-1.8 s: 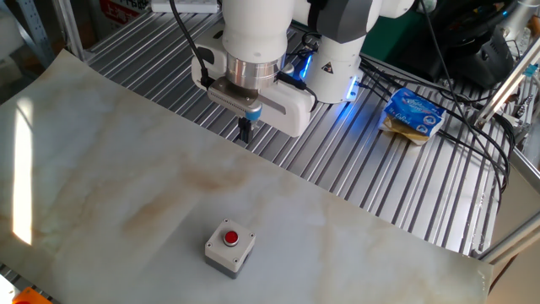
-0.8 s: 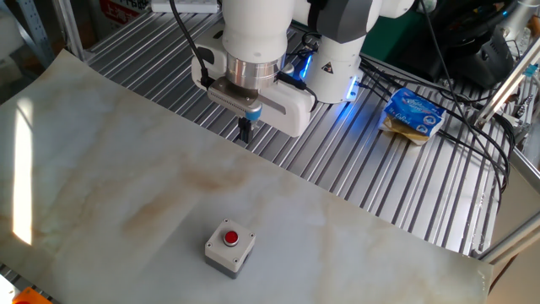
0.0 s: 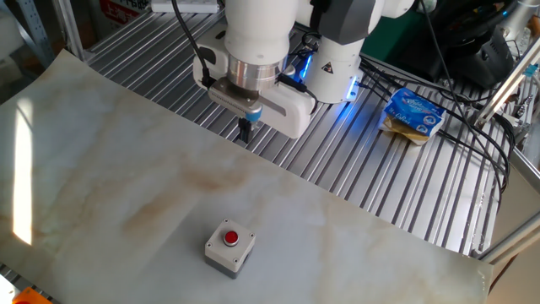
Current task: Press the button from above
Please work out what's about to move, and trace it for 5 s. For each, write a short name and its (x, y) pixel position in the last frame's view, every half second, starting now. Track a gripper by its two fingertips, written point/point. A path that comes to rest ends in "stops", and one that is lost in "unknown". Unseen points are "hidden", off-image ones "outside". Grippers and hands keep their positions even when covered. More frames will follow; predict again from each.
gripper: (246, 140)/(246, 140) (247, 141)/(247, 141) (247, 146)/(247, 146) (242, 168)/(242, 168) (238, 178)/(238, 178) (237, 188)/(237, 188) (237, 192)/(237, 192) stops

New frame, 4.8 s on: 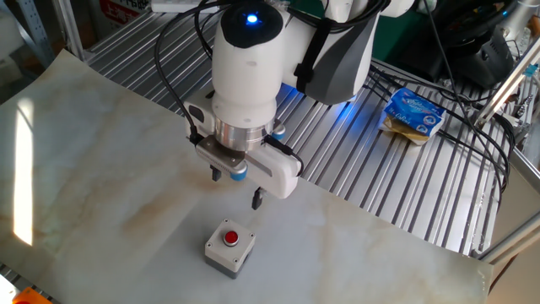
gripper: (237, 194)/(237, 194) (217, 182)/(253, 207) (200, 188)/(237, 211) (201, 193)/(237, 217) (200, 197)/(236, 220) (198, 201)/(234, 224) (198, 204)/(233, 228) (195, 207)/(230, 230) stops

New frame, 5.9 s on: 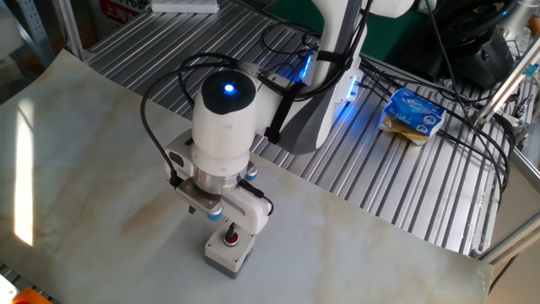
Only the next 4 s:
gripper: (196, 214)/(229, 237) (196, 215)/(229, 238) (196, 214)/(229, 238) (196, 215)/(228, 238) (196, 216)/(228, 240) (195, 216)/(228, 240) (197, 203)/(230, 228) (199, 194)/(232, 219) (201, 183)/(235, 208)

